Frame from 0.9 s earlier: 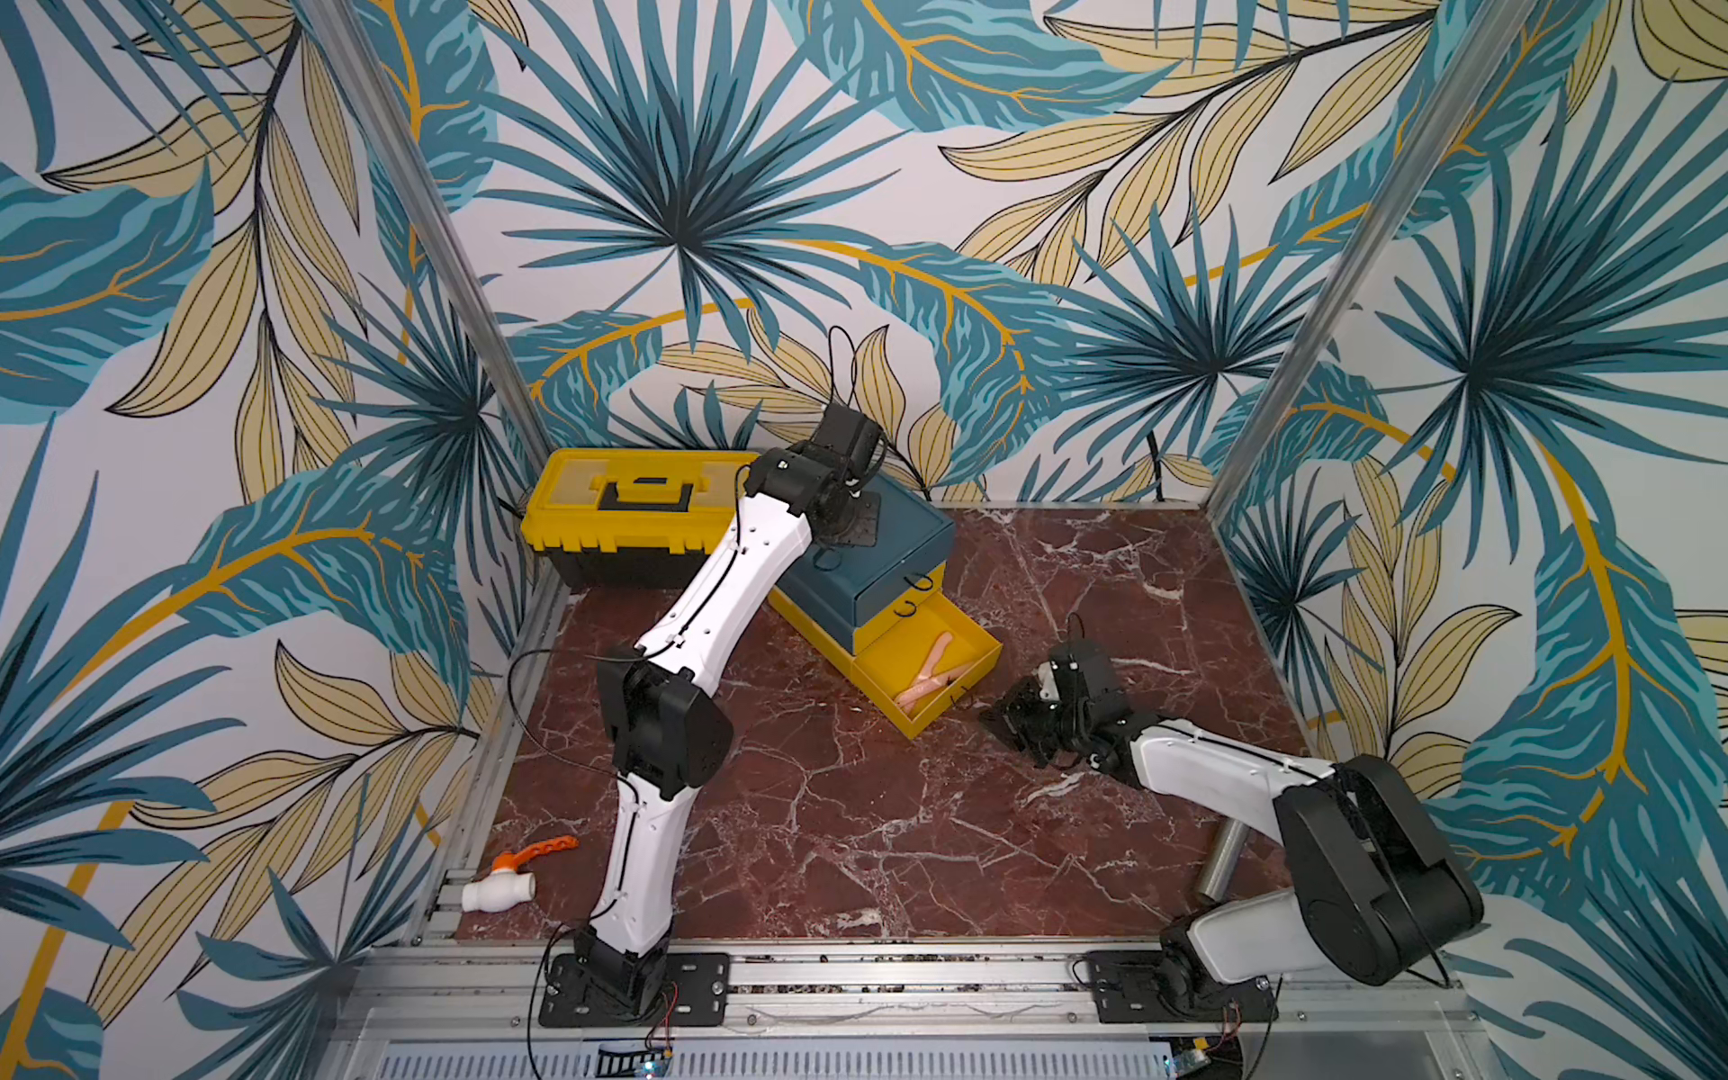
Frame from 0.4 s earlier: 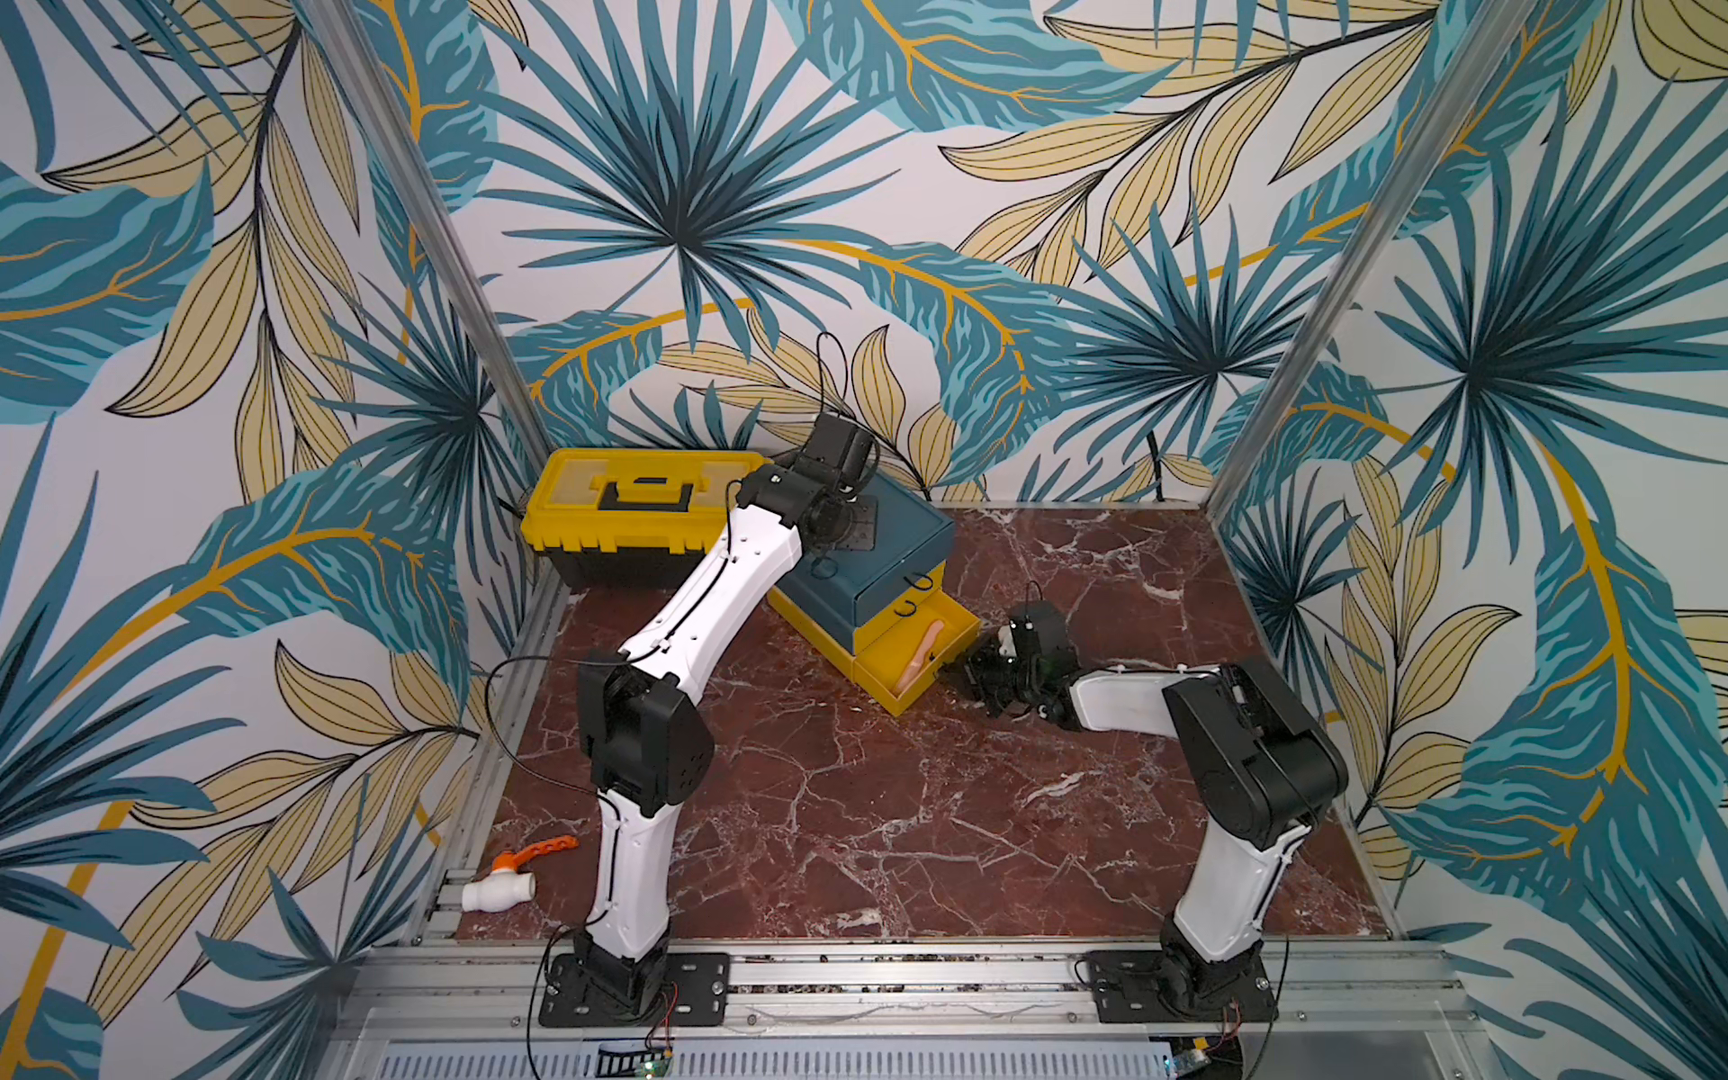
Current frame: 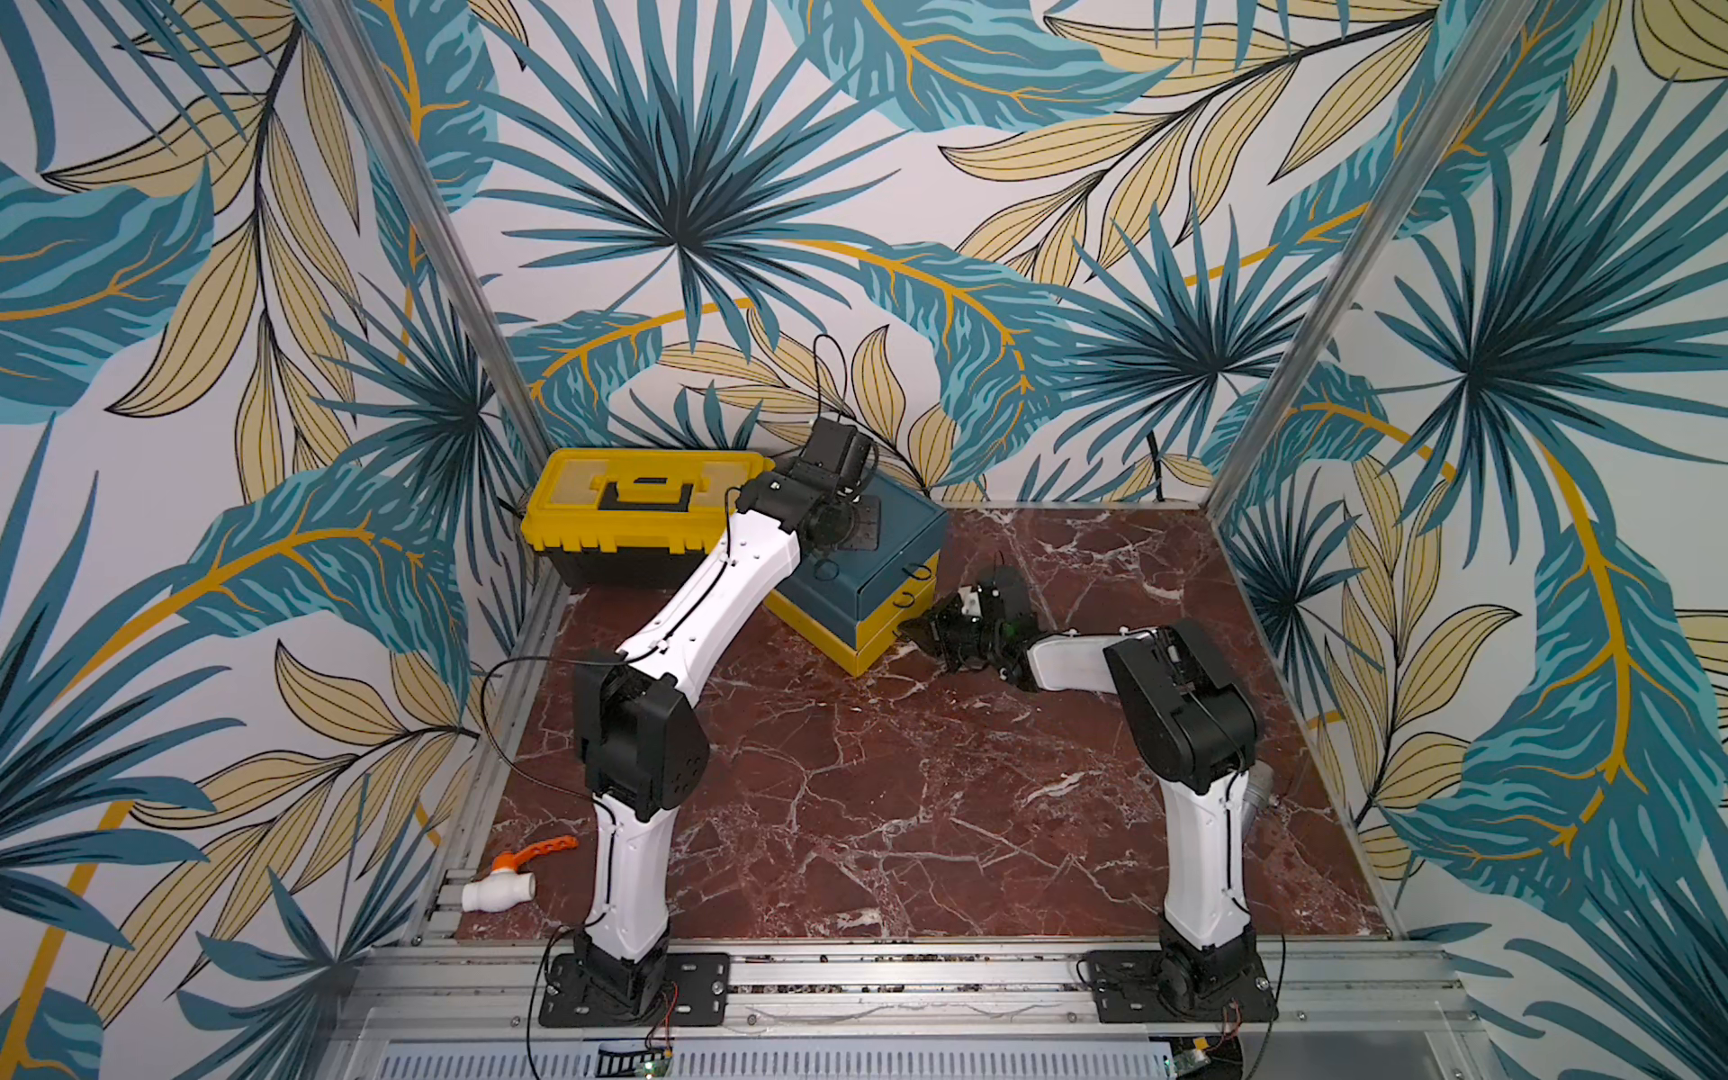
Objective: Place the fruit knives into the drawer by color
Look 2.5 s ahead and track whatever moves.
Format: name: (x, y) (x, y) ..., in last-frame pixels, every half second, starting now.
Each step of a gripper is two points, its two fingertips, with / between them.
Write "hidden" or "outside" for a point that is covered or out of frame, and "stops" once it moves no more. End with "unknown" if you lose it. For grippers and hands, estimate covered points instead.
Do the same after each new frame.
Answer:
robot's left gripper: (858, 535)/(859, 535) (805, 552)/(863, 564) (632, 673)/(703, 667) (631, 652)/(698, 647) (636, 639)/(703, 635) (636, 639)/(704, 635)
robot's right gripper: (900, 624)/(900, 625) (953, 538)/(979, 576) (1127, 677)/(1196, 702) (1107, 649)/(1174, 666) stops

